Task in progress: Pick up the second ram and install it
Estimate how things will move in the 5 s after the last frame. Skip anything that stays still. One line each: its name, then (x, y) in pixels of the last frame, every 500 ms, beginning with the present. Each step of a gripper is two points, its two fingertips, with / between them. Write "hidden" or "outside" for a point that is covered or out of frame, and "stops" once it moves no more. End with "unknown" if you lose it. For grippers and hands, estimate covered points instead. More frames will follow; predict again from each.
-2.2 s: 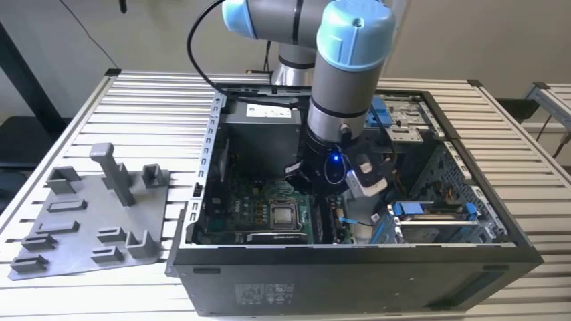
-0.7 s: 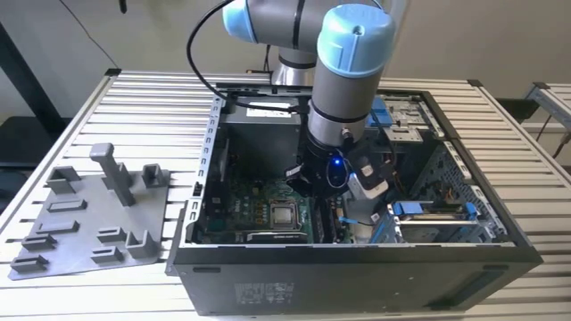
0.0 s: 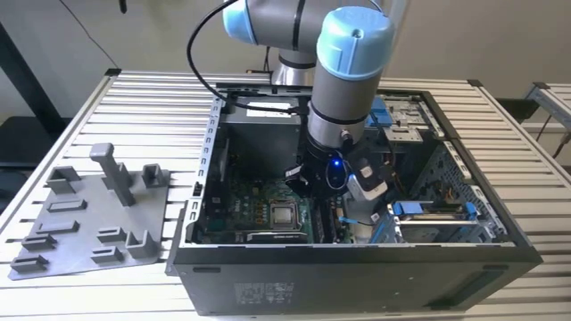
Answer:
gripper: (327, 186)/(323, 186) (329, 182)/(322, 182) (330, 175)/(323, 176) (330, 174)/(323, 175) (327, 175)/(326, 175) stops

